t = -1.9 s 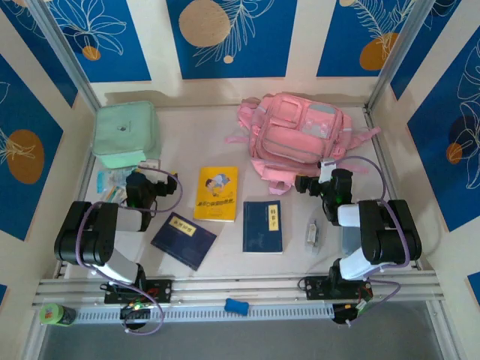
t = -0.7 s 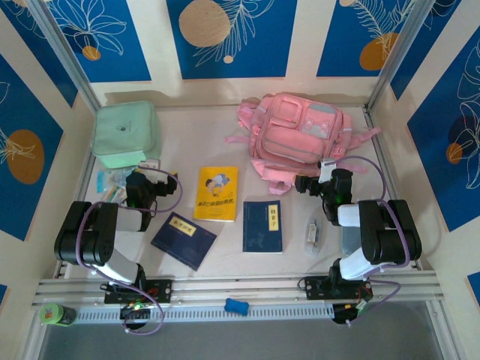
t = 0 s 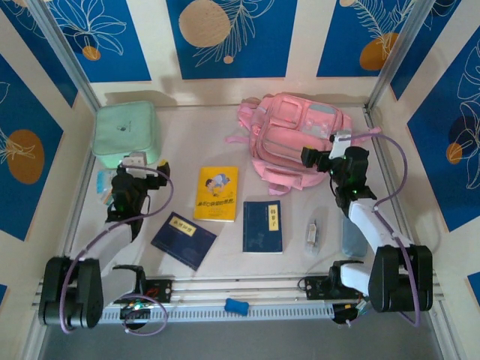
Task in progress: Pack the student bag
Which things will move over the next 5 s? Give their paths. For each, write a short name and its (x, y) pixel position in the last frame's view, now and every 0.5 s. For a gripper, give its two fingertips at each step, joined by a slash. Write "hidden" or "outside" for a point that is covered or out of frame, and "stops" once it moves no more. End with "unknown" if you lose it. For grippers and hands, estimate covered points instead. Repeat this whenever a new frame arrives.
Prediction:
pink backpack: (295, 141) (295, 141) (293, 141) (286, 141) (279, 142) (266, 144) (263, 143) (262, 141) stops
yellow book: (216, 193) (216, 193) (216, 193) (214, 193) (213, 193) (207, 195) stops
robot's left gripper: (134, 161)/(162, 161) (130, 171)/(154, 162) (176, 185)/(198, 182) (213, 183)/(236, 184) (204, 181)/(229, 183) (181, 183)/(209, 183) (208, 180)/(234, 179) (243, 183)/(268, 183) (238, 176)/(263, 175) (220, 160)/(244, 159) (264, 185)/(286, 190)
robot's right gripper: (308, 148)/(334, 147) (316, 157)/(335, 171) (305, 172)/(321, 190) (298, 168)/(312, 181) (279, 178)/(282, 180) (243, 180)/(247, 182) (277, 154)/(293, 168) (298, 157)/(306, 168) (304, 153)/(304, 153) (294, 161)/(294, 161) (292, 161)/(293, 162)

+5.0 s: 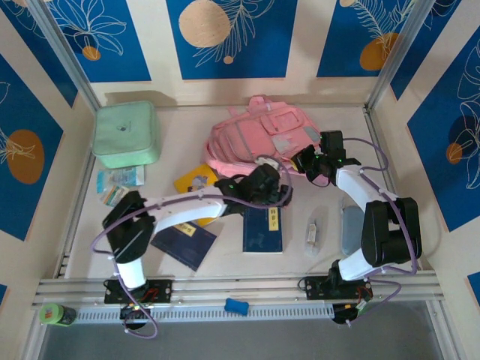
pink backpack: (265, 139) (265, 139) (265, 139) (267, 139) (270, 139) (271, 140) (272, 140) (276, 140) (271, 143) stops
robot's left gripper: (263, 185)/(285, 190) (273, 181)/(288, 184) (275, 172)/(285, 173) (284, 169)/(284, 169) (264, 174)/(264, 174) (266, 177)/(266, 177) (266, 179)/(266, 179) (259, 179)/(259, 179) (264, 184)/(264, 184) (262, 181)/(262, 181) (244, 186)/(244, 186)
robot's right gripper: (292, 161)/(293, 162) (292, 160)/(292, 161) (292, 160)/(292, 160) (297, 158)/(297, 158) (309, 147)/(310, 148) (287, 164)/(295, 181) (280, 168)/(281, 169) (297, 152)/(297, 153) (293, 155)/(300, 173) (272, 170)/(273, 172) (288, 171)/(288, 171)

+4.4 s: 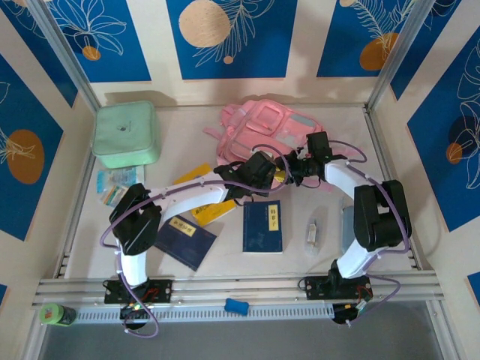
pink backpack: (271, 143) (270, 145) (269, 146) (269, 147) (267, 146) (264, 146) (261, 144) (257, 145) stops
robot's left gripper: (263, 182)/(264, 182) (248, 185)/(248, 185) (245, 183)/(245, 183) (246, 183)/(246, 183) (245, 183)/(245, 183) (229, 177)/(230, 177) (214, 159)/(214, 158) (207, 152)/(215, 151) (189, 181)/(202, 178) (181, 206)/(195, 201) (181, 203)/(192, 196)
robot's right gripper: (271, 168)/(275, 175) (282, 172)/(282, 172) (293, 158)/(301, 168) (263, 176)/(276, 193) (267, 182)/(268, 183) (289, 175)/(289, 175) (290, 173)/(290, 173) (277, 171)/(278, 172) (252, 179)/(267, 183) (219, 200)/(239, 199) (215, 195)/(237, 194)

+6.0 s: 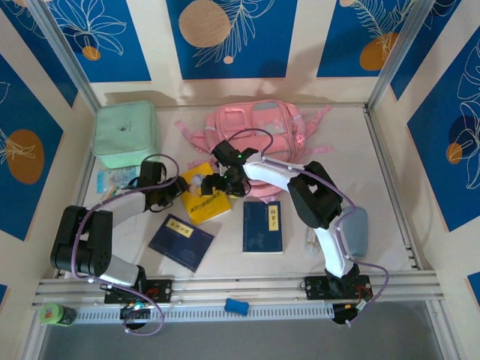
yellow book: (202, 193) (201, 193) (201, 193) (201, 193) (201, 192) (200, 190) (199, 178) (201, 179) (208, 185) stops
robot's left gripper: (175, 194)/(185, 186) (182, 200)/(191, 192) (181, 200)/(191, 192) (181, 200)/(191, 192) (181, 200)/(191, 192) (179, 195)/(190, 186) (163, 186)/(175, 173) (181, 194)/(187, 176) (191, 196)/(195, 179) (191, 201)/(196, 181) (197, 197)/(201, 179)
robot's right gripper: (208, 195)/(230, 196) (203, 197)/(225, 196) (203, 189)/(221, 190) (208, 188)/(218, 190) (211, 190)/(216, 191) (210, 188)/(210, 188) (206, 167)/(206, 167) (207, 167)/(207, 167) (219, 176)/(219, 176) (213, 170)/(214, 170) (222, 178)/(222, 178)

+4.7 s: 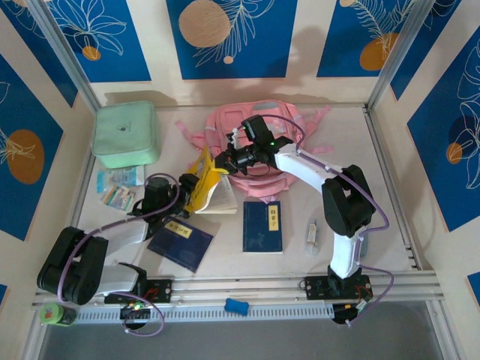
yellow book: (209, 184) (209, 185) (208, 183) (215, 173) (223, 164) (241, 159) (266, 157) (292, 155) (317, 159) (316, 161) (307, 162)
robot's left gripper: (195, 202)/(200, 181) (195, 195)/(199, 180) (195, 190)/(196, 187) (197, 177)/(197, 175) (208, 166)/(208, 164) (210, 169)/(212, 167) (213, 172)/(220, 168) (237, 163)/(250, 172) (257, 160)/(266, 174) (259, 164)/(265, 172) (255, 158)/(256, 158)
robot's right gripper: (213, 169)/(213, 169) (224, 179)/(225, 179) (228, 182)/(228, 183) (224, 178)/(238, 188) (226, 175)/(236, 187) (240, 174)/(242, 177) (256, 174)/(257, 175) (299, 170)/(300, 172) (318, 172)/(319, 174) (318, 172)/(319, 174) (313, 172)/(314, 173)

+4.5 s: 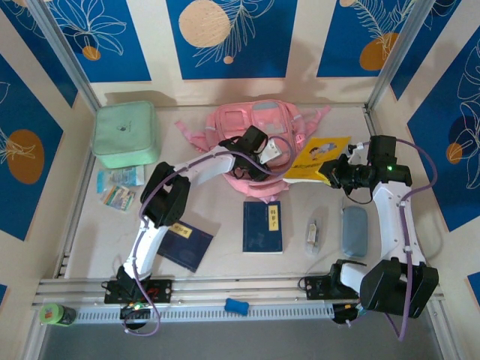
pink backpack: (255, 147) (250, 147) (245, 146) (241, 146) stops
yellow book: (317, 161) (307, 162) (298, 163) (293, 163) (304, 163) (308, 163) (307, 163) (306, 163) (301, 165) (297, 166) (282, 162)
robot's left gripper: (259, 163)/(265, 173) (256, 158)/(256, 158) (242, 129)/(242, 129) (249, 132)/(251, 133) (256, 168)/(262, 176) (257, 169)/(262, 176) (262, 165)/(268, 173) (262, 174)/(264, 177) (265, 172)/(267, 175) (263, 166)/(263, 166) (255, 129)/(255, 129)
robot's right gripper: (318, 172)/(319, 174) (314, 172)/(315, 173) (309, 171)/(310, 173) (302, 175)/(303, 176) (312, 174)/(313, 176) (311, 174)/(312, 176) (311, 174)/(312, 176) (311, 174)/(312, 176) (311, 175)/(312, 176) (309, 176)/(310, 177) (275, 185)/(276, 186)

